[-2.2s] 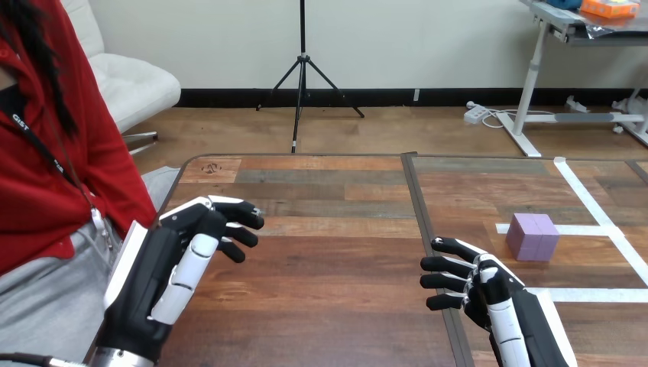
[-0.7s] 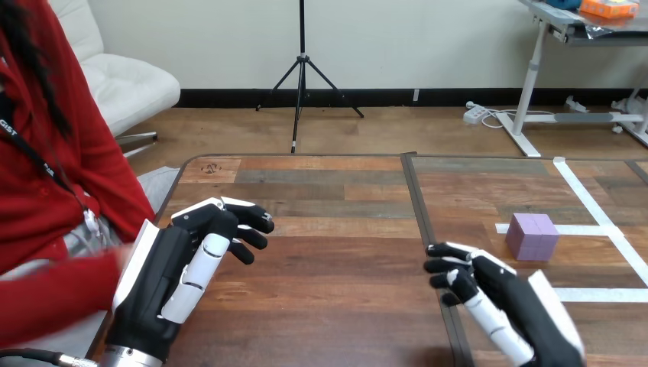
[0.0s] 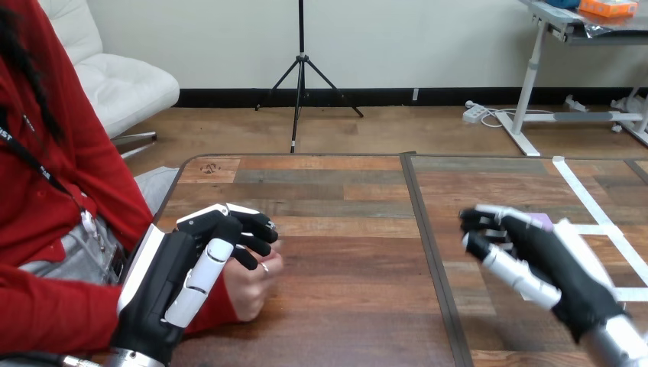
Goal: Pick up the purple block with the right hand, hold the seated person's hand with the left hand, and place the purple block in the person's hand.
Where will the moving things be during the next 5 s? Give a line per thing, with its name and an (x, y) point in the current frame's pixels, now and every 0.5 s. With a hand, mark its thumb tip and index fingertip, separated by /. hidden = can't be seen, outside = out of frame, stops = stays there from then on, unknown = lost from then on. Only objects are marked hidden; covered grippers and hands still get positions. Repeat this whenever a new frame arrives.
left robot hand: (232, 222)/(276, 232) (233, 223)/(276, 236) (233, 224)/(275, 240) (232, 225)/(274, 241) (232, 225)/(273, 241) (231, 225)/(273, 241) (228, 223)/(269, 240) (219, 220)/(262, 236) stops
right robot hand: (468, 240)/(461, 215) (478, 198)/(473, 177) (485, 173)/(487, 156) (487, 166)/(498, 151) (479, 183)/(502, 163) (476, 209)/(513, 179) (484, 218)/(532, 184) (486, 216)/(537, 181) (480, 219)/(530, 190) (477, 230)/(524, 203) (482, 253)/(522, 212)
human hand: (280, 243)/(282, 263) (291, 252)/(288, 268) stops

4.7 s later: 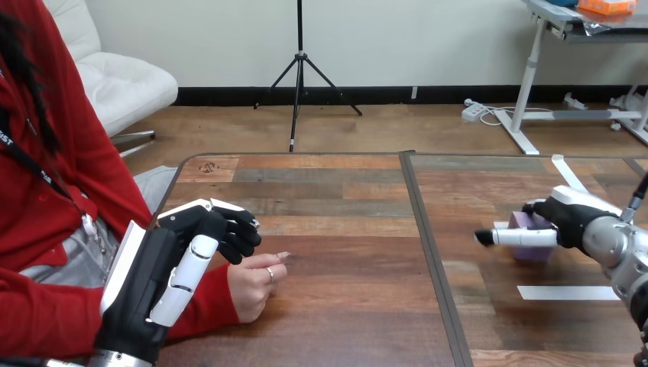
purple block: (532, 236) (529, 239) (529, 240) (529, 240) (530, 240) (525, 244) (527, 249) stops
right robot hand: (477, 236)/(522, 209) (486, 264)/(522, 214) (497, 272)/(523, 214) (507, 280)/(523, 215) (516, 288)/(523, 215) (514, 280)/(516, 217) (513, 263)/(515, 221) stops

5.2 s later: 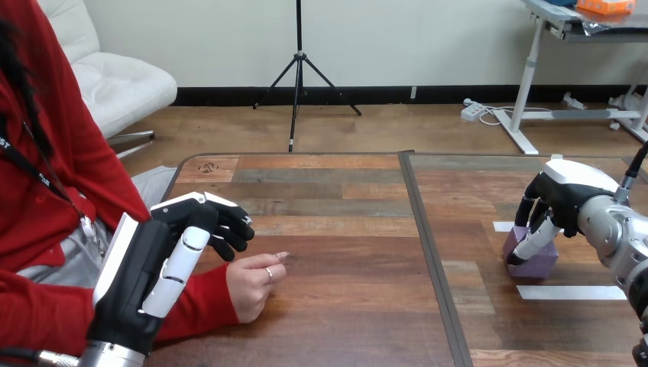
right robot hand: (510, 260)/(517, 224) (510, 260)/(517, 224) (512, 263)/(518, 226) (513, 266)/(519, 228) (516, 272)/(520, 229) (510, 272)/(520, 229) (504, 270)/(521, 229) (510, 274)/(522, 230) (516, 279)/(523, 230) (519, 282)/(524, 230) (520, 283)/(525, 230)

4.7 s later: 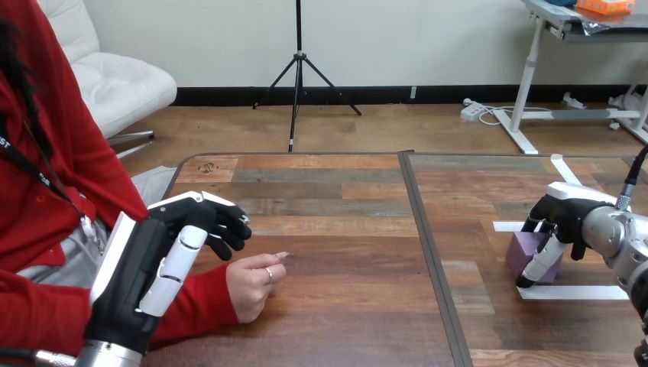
left robot hand: (205, 210)/(249, 229) (202, 210)/(247, 228) (202, 210)/(247, 228) (202, 210)/(247, 228) (202, 210)/(247, 228) (202, 210)/(247, 228) (233, 228)/(246, 226) (258, 270)/(245, 236) (257, 306)/(244, 236) (256, 331)/(245, 238) (250, 336)/(246, 241)
right robot hand: (519, 283)/(524, 230) (520, 284)/(525, 230) (519, 282)/(523, 232) (518, 279)/(523, 230) (517, 276)/(523, 228) (516, 273)/(523, 226) stops
human hand: (289, 254)/(286, 270) (289, 254)/(286, 270) (289, 254)/(286, 270) (289, 254)/(286, 270) (289, 254)/(286, 270) (289, 254)/(286, 270) (286, 250)/(283, 268) (287, 251)/(282, 270) (290, 259)/(283, 276) (294, 265)/(283, 281) (298, 269)/(287, 284)

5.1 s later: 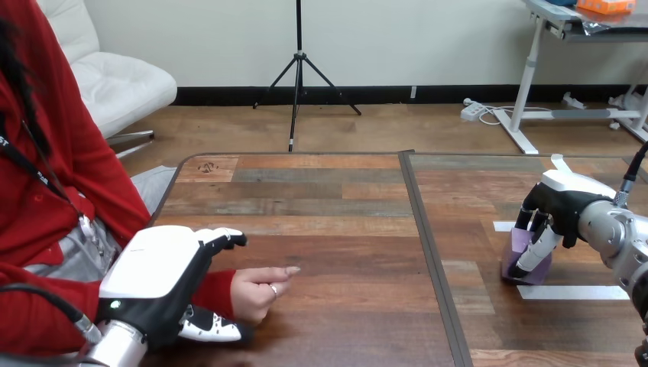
purple block: (526, 255) (525, 254) (525, 254) (525, 253) (524, 253) (524, 253) (524, 253) (522, 252) (517, 247) (508, 237) (490, 220)
left robot hand: (249, 336)/(245, 240) (233, 344)/(242, 248) (230, 345)/(239, 258) (229, 341)/(240, 258) (228, 339)/(238, 257) (231, 331)/(237, 257) (235, 323)/(236, 257) (237, 319)/(235, 257) (237, 319)/(234, 260) (238, 321)/(233, 262) (241, 313)/(231, 257)
right robot hand: (511, 272)/(518, 226) (511, 271)/(517, 225) (511, 271)/(517, 225) (511, 269)/(516, 224) (509, 269)/(516, 223) (509, 269)/(515, 223) (508, 269)/(514, 223) (507, 268)/(513, 222) (502, 264)/(509, 217) (492, 253)/(501, 206) (475, 236)/(484, 189)
human hand: (300, 270)/(289, 285) (310, 277)/(295, 291) (318, 283)/(304, 295) (324, 288)/(308, 299) (328, 290)/(311, 301) (330, 288)/(313, 300) (332, 287)/(315, 299) (330, 284)/(313, 297) (329, 281)/(313, 294) (329, 278)/(316, 293) (329, 266)/(324, 285)

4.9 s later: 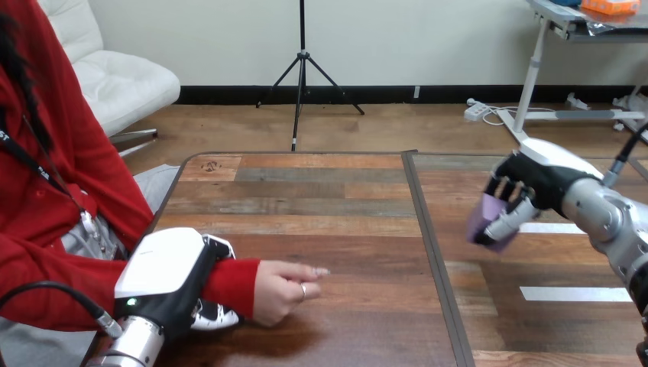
purple block: (493, 223) (478, 208) (468, 202) (460, 199) (452, 196) (435, 182) (415, 169) (389, 168) (366, 168) (345, 168) (337, 173)
left robot hand: (240, 317)/(232, 260) (246, 298)/(230, 246) (253, 286)/(236, 234) (255, 282)/(238, 230) (257, 278)/(240, 226) (260, 274)/(242, 222) (263, 274)/(244, 222) (265, 272)/(247, 219) (268, 266)/(249, 214) (272, 259)/(253, 208) (279, 248)/(259, 199)
right robot hand: (478, 239)/(487, 193) (464, 225)/(472, 176) (455, 220)/(461, 171) (448, 218)/(453, 169) (441, 215)/(445, 166) (426, 205)/(427, 151) (408, 193)/(405, 139) (384, 193)/(378, 138) (362, 193)/(353, 138) (342, 193)/(332, 138) (334, 197)/(323, 140)
human hand: (329, 272)/(320, 291) (328, 242)/(339, 263) (330, 218)/(364, 261) (330, 210)/(368, 261) (330, 201)/(372, 261) (331, 196)/(374, 258) (334, 196)/(376, 259) (331, 189)/(378, 251) (325, 172)/(381, 241) (321, 156)/(385, 231) (325, 148)/(392, 221)

